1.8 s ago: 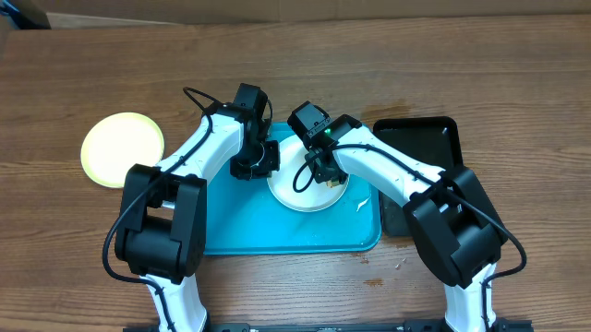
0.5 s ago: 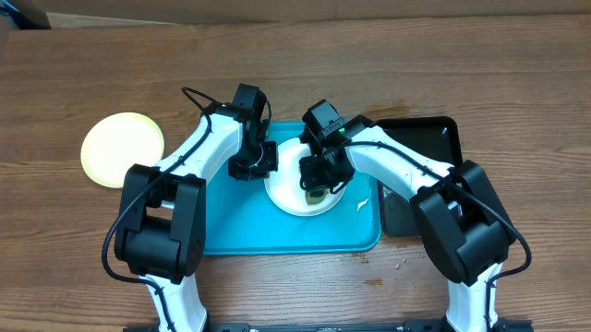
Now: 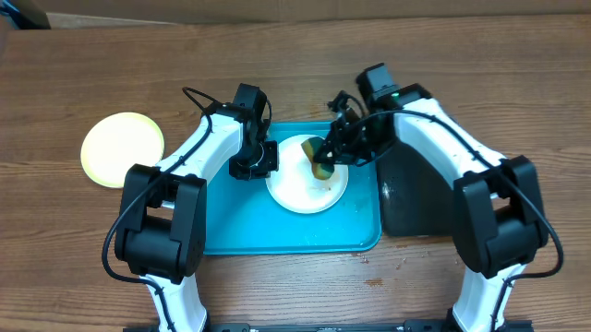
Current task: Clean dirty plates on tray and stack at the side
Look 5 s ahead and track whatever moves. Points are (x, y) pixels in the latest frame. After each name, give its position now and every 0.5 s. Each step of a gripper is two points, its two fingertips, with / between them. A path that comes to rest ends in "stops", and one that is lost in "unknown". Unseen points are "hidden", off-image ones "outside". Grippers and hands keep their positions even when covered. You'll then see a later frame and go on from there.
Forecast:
white plate: (307, 173) (307, 172) (307, 172) (307, 172) (307, 171) (307, 170) (306, 161) (308, 136) (324, 134) (381, 121) (414, 105)
green and yellow sponge: (319, 158) (315, 163) (303, 179) (307, 189) (319, 170) (329, 124) (408, 145) (424, 182) (424, 190) stops
robot's left gripper: (268, 176)/(268, 176) (269, 174)/(269, 174) (269, 174)/(269, 174) (269, 174)/(269, 174) (269, 174)/(269, 174) (269, 173)/(269, 173) (266, 159)/(266, 159) (265, 137)/(265, 137) (284, 130)/(284, 130) (341, 109)/(341, 109) (378, 88)/(378, 88)
robot's right gripper: (317, 162)/(317, 162) (314, 168)/(314, 168) (302, 183)/(302, 183) (308, 193)/(308, 193) (320, 172)/(320, 172) (331, 125)/(331, 125) (409, 148)/(409, 148) (424, 188)/(425, 188) (429, 135)/(466, 153) (511, 112)/(544, 144) (513, 113)/(546, 145)

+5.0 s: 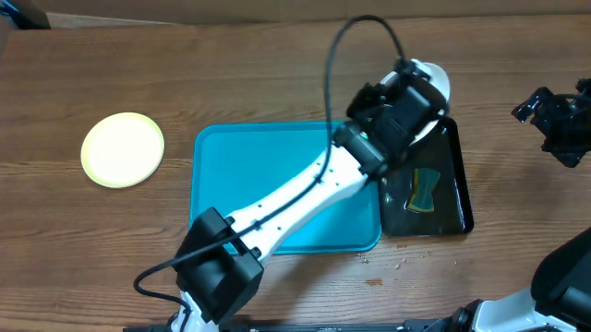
white plate: (414, 105) (396, 105) (378, 105) (329, 107) (155, 114) (117, 136) (118, 146) stops
robot's left gripper: (378, 88)/(378, 88) (406, 78)/(406, 78) (400, 90)/(400, 90) (288, 83)/(288, 83) (111, 132)/(112, 132) (74, 164)/(74, 164) (73, 178)/(88, 157) (100, 131)/(116, 103) (144, 123)/(169, 94) (131, 129)/(161, 101) (130, 130)/(160, 102)
robot's right gripper: (513, 113)/(546, 145) (513, 113)/(546, 145) (513, 113)/(546, 145) (513, 113)/(546, 145) (513, 113)/(546, 145) (513, 113)/(546, 145) (513, 113)/(546, 145) (513, 113)/(546, 145) (513, 113)/(546, 145) (513, 113)/(546, 145) (512, 93)/(552, 122)

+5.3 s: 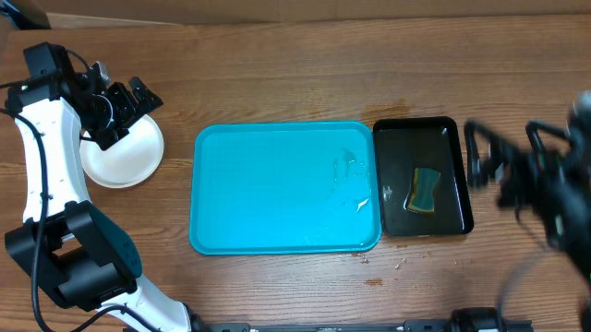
robot's left gripper: (130, 130)/(160, 102) (130, 130)/(160, 102) (130, 130)/(160, 102) (130, 130)/(160, 102) (130, 130)/(160, 102) (130, 130)/(160, 102) (130, 130)/(160, 102) (130, 130)/(160, 102) (152, 102)/(194, 83) (116, 126)/(179, 121) (137, 162)/(193, 159)
robot's right gripper: (469, 122)/(527, 123) (529, 233)/outside (455, 187)/(510, 170) (430, 183)/(476, 176) (437, 184)/(483, 186) (435, 187)/(484, 185) stops

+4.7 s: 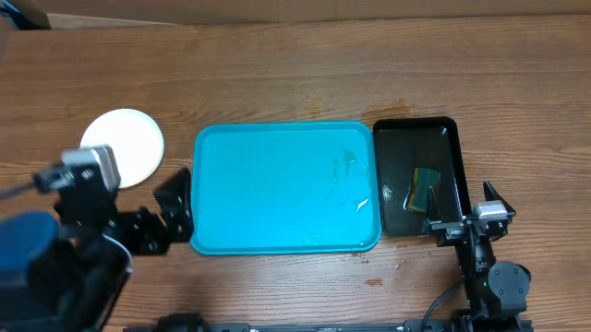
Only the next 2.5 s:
robot's left gripper: (123, 176)/(185, 171) (113, 145)/(178, 151) (128, 180)/(185, 183) (164, 188)/(211, 186) (168, 195)/(216, 194) (168, 194)/(217, 194)

